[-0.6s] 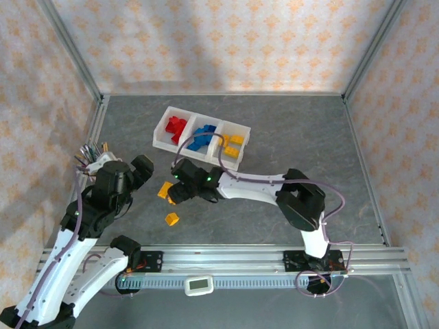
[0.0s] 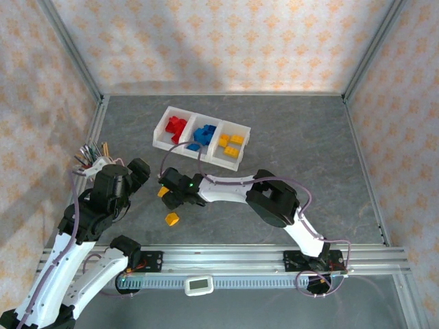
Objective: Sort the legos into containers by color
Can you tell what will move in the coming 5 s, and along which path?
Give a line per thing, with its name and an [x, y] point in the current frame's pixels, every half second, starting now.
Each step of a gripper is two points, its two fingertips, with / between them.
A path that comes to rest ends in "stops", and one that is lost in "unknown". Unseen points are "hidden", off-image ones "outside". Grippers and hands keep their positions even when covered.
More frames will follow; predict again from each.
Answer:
robot's left gripper: [122, 184]/[141, 165] [126, 181]/[146, 162] [147, 163]/[167, 147] [144, 162]/[165, 147] [125, 180]/[144, 161] [120, 184]/[139, 164] [120, 184]/[139, 164] [124, 181]/[143, 162] [147, 164]/[167, 147] [145, 163]/[164, 147] [126, 181]/[145, 162]
robot's right gripper: [169, 200]/[180, 190] [181, 182]/[189, 177] [227, 134]/[238, 133] [215, 136]/[231, 133] [169, 185]/[185, 174] [157, 193]/[174, 177] [160, 193]/[170, 181] [172, 184]/[183, 175] [225, 131]/[241, 128] [210, 143]/[230, 136] [167, 210]/[184, 196]

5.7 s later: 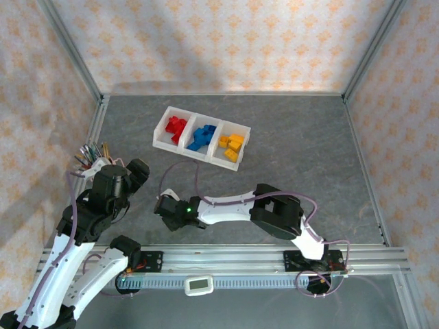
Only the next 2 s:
robot's left gripper: [122, 185]/[141, 165] [126, 182]/[144, 163] [148, 164]/[167, 147] [135, 153]/[157, 139] [117, 163]/[141, 154]
robot's right gripper: [170, 220]/[180, 211] [175, 208]/[182, 202] [221, 140]/[230, 138] [231, 124]/[255, 122] [307, 159]/[329, 169]

